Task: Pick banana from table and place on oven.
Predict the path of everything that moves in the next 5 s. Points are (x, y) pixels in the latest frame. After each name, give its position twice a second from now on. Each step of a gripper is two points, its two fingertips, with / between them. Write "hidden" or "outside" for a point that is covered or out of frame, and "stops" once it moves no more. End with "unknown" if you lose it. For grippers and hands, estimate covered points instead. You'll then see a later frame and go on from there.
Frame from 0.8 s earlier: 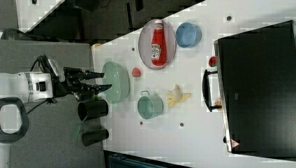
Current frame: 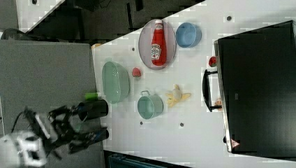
peeled banana plush toy: (177, 96) (177, 96) (177, 96) (178, 96) (178, 96) (171, 91) (159, 88) (137, 87) (174, 93) (252, 104) (251, 107)
black two-finger gripper: (94, 105)/(105, 134) (130, 100)/(141, 122) (160, 97)/(169, 113) (166, 96)/(176, 110) (173, 96)/(182, 107) (167, 93)/(175, 100) (154, 90)/(163, 96) (132, 89)/(143, 97) (165, 95)/(177, 105) (233, 104)/(244, 116) (196, 92)/(209, 107)

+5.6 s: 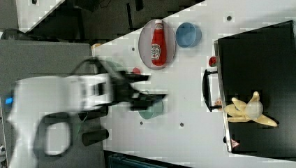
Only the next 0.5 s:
black two-finger gripper: (151, 77)/(167, 95) (98, 88)/(111, 110)

